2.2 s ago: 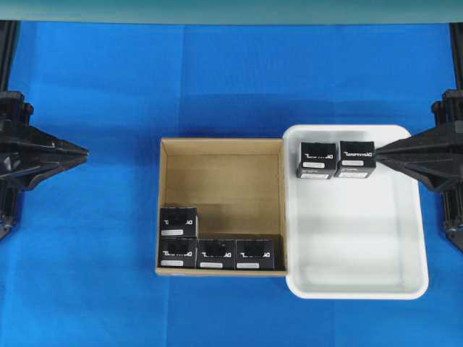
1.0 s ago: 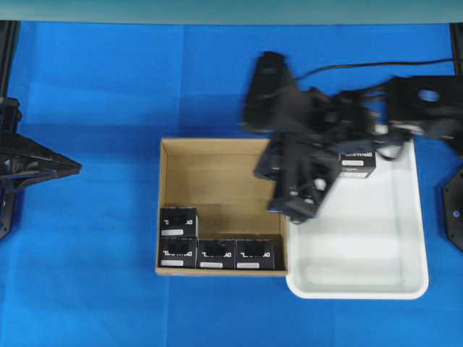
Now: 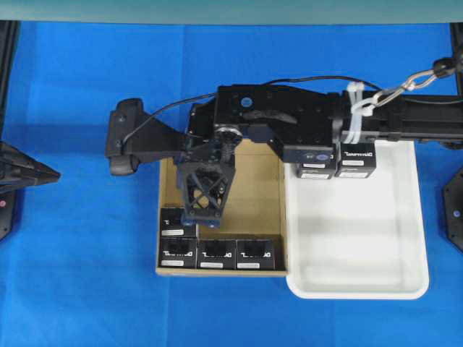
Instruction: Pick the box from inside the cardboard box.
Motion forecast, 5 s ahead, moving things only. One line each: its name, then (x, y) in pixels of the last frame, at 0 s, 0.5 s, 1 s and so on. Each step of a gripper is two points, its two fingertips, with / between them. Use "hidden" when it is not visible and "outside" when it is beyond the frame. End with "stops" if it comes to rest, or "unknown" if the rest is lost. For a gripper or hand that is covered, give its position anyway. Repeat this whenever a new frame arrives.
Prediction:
small black box with white label: (179, 222) (179, 222) (179, 222) (179, 222) (179, 222) (179, 222) (179, 217) (180, 205) (180, 193) (181, 189) (182, 185)
right gripper: (187, 216)/(184, 176) (180, 227)/(178, 189) (173, 232)/(172, 196) (172, 233)/(172, 199) (175, 235)/(175, 203) (175, 235)/(176, 205) (175, 230)/(178, 202) (176, 216)/(181, 189) (177, 204)/(182, 177) (178, 200)/(182, 173) (178, 197)/(182, 170)

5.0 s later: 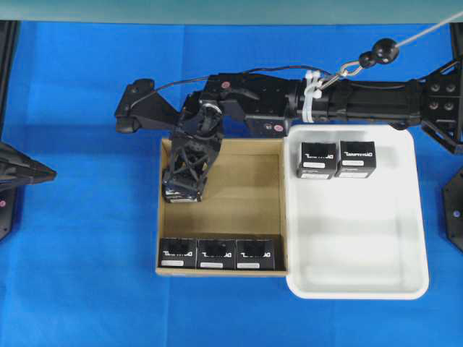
right gripper: (178, 197)/(182, 170) (176, 181)/(177, 150) (174, 149)/(172, 118) (176, 142)/(174, 111) (181, 164)/(180, 133) (181, 190)/(180, 155) (180, 201)/(179, 163) (180, 204)/(179, 165) (180, 208)/(179, 168) (180, 202)/(179, 171) (178, 196)/(178, 167)

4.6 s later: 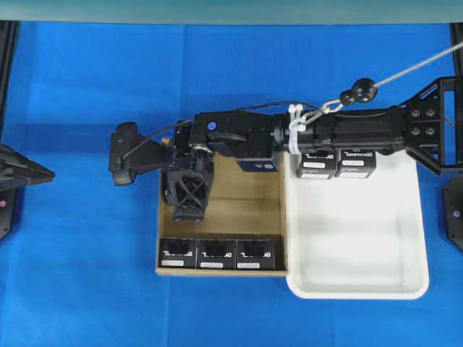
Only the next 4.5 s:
small black box with white label: (182, 186) (180, 180) (229, 168) (279, 156) (323, 156) (327, 191) (319, 203) stops
right gripper: (179, 201)/(179, 172) (178, 195)/(178, 166) (229, 183)/(229, 154) (280, 171)/(279, 142) (325, 172)/(324, 141) (330, 206)/(330, 177) (322, 218)/(322, 189) (320, 220)/(320, 187) (318, 222)/(318, 185) (317, 223)/(317, 184)

